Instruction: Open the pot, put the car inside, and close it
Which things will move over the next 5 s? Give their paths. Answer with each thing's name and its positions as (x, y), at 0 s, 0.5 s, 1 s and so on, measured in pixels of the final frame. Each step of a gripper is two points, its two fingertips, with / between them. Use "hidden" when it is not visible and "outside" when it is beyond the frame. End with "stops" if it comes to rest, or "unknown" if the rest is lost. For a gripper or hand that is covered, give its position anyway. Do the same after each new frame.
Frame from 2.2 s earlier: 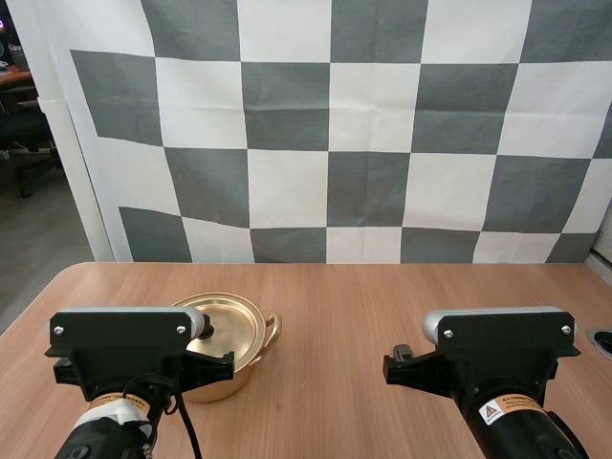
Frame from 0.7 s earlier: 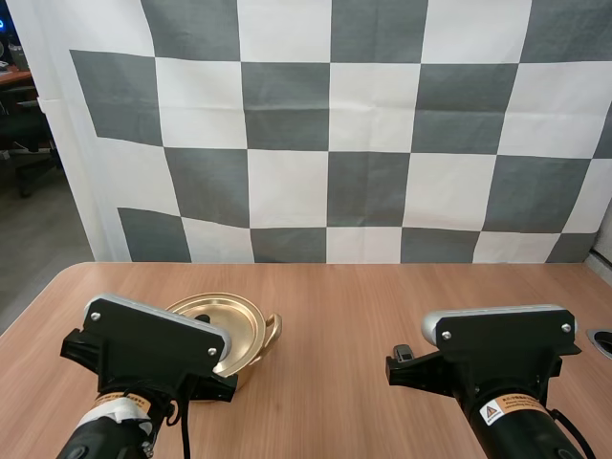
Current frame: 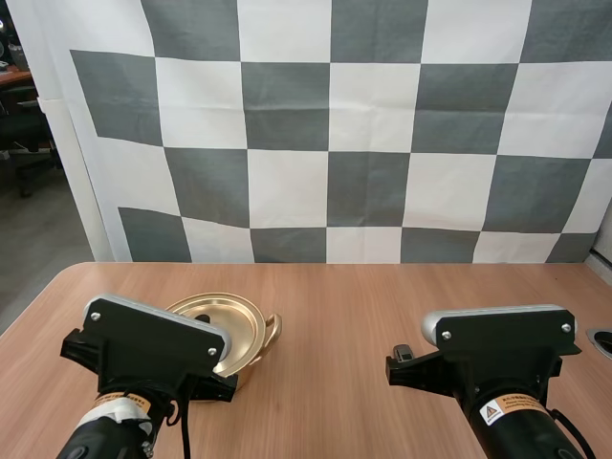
robot's left gripper: (178, 324)/(178, 324) (178, 324)/(178, 324) (178, 324)/(178, 324) (179, 324)/(179, 324) (179, 324)/(179, 324) (179, 324)/(179, 324) (185, 323)/(185, 323) (189, 309)/(189, 309) (175, 287)/(175, 287) (182, 223)/(186, 223) (160, 193)/(195, 192)
robot's right gripper: (445, 323)/(445, 323) (445, 323)/(445, 323) (445, 323)/(445, 323) (445, 323)/(445, 323) (441, 322)/(442, 322) (439, 322)/(439, 322) (439, 322)/(439, 322) (451, 323)/(451, 323) (461, 295)/(461, 295) (455, 312)/(455, 312) (453, 318)/(453, 318)

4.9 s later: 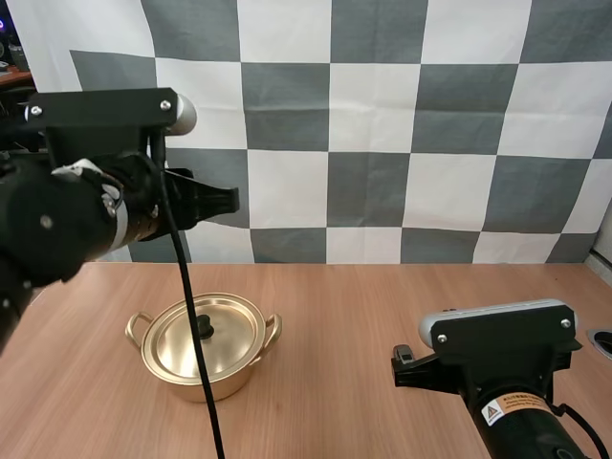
robot's left gripper: (162, 195)/(195, 195) (168, 202)/(200, 202) (175, 251)/(207, 250) (172, 312)/(204, 312) (187, 299)/(217, 296) (185, 311)/(213, 309) (179, 315)/(228, 316) (185, 307)/(233, 307) (187, 324)/(234, 323) (187, 318)/(234, 318) (189, 326)/(234, 326)

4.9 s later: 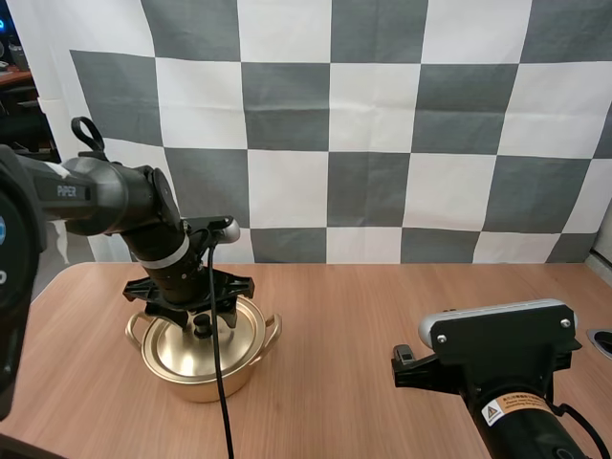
gold lid with black knob: (204, 338) (206, 345) (202, 309) (193, 245) (178, 158) (142, 68) (132, 63) (124, 61) (108, 45) (99, 35) (98, 35)
robot's left gripper: (188, 326)/(235, 325) (201, 337)/(222, 336) (200, 332)/(220, 332) (195, 271)/(214, 271) (166, 144)/(190, 147) (114, 31)/(148, 37) (99, 17)/(137, 23) (90, 17)/(129, 25) (91, 15)/(130, 22) outside outside
robot's right gripper: (453, 319)/(453, 319) (453, 319)/(453, 319) (453, 319)/(453, 319) (453, 319)/(453, 319) (454, 320)/(454, 320) (473, 259)/(473, 259) (472, 152)/(495, 153) (458, 128)/(484, 125) (463, 177)/(489, 173) (465, 233)/(492, 229) (435, 271)/(489, 262)

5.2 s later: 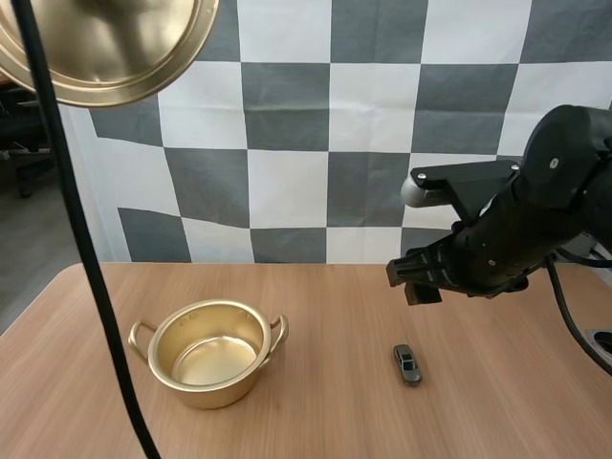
gold lid with black knob: (98, 35) (98, 35) (98, 35) (99, 37) (104, 44) (104, 44) (106, 44) (107, 44) (110, 44) (113, 43) (116, 43)
robot's right gripper: (409, 295)/(466, 288) (400, 343)/(454, 333) (395, 350)/(446, 333) (395, 368)/(442, 355) (400, 355)/(444, 342) (397, 357)/(438, 345) (392, 362)/(432, 352) (385, 360)/(425, 350) (386, 377)/(425, 368) (402, 375)/(420, 370) (406, 378)/(425, 373)

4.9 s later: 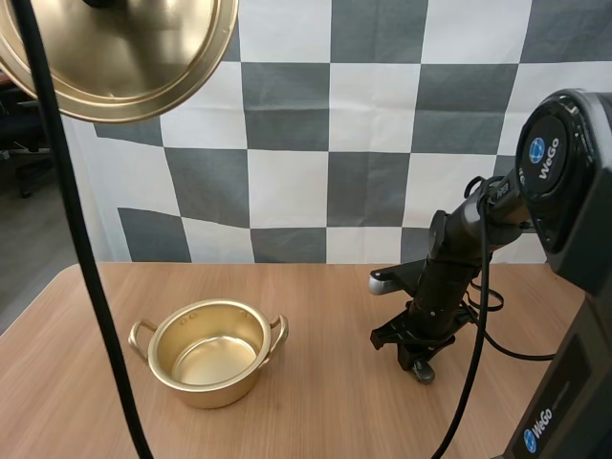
gold lid with black knob: (116, 43) (116, 43) (112, 43) (106, 42) (101, 42) (98, 42) (96, 41) (92, 42) stops
dark gray toy car: (417, 365) (392, 326) (377, 281) (356, 229) (317, 251) (261, 309) (251, 306) (234, 319) (220, 335) (219, 353) (211, 364)
robot's right gripper: (406, 378)/(425, 372) (390, 364)/(409, 360) (366, 275)/(386, 272) (337, 218)/(359, 215) (297, 241)/(318, 236) (245, 306)/(262, 296) (242, 321)/(257, 311) (204, 312)/(219, 302) (208, 341)/(222, 331) (210, 357)/(223, 347) (200, 374)/(212, 362)

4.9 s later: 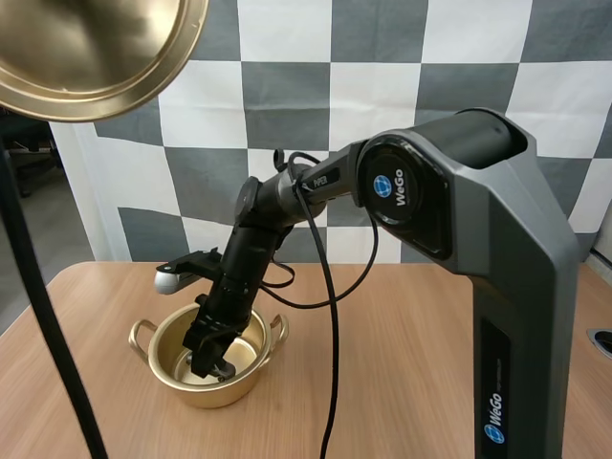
gold lid with black knob: (87, 42) (87, 42) (87, 42) (87, 42) (87, 42) (87, 42) (87, 42) (87, 42) (89, 42) (91, 42) (137, 47)
gold pot with two handles: (208, 352) (219, 342) (219, 342) (221, 341) (225, 337) stops
robot's left gripper: outside outside outside outside outside outside outside outside outside outside outside/(137, 3)
robot's right gripper: (200, 371)/(212, 360) (201, 371)/(212, 359) (200, 368)/(212, 357) (207, 371)/(219, 358) (204, 359)/(217, 346) (205, 361)/(232, 340) (207, 369)/(233, 344) (208, 322)/(234, 293) (237, 243)/(265, 209) (381, 131)/(430, 99) (445, 108)/(522, 73)

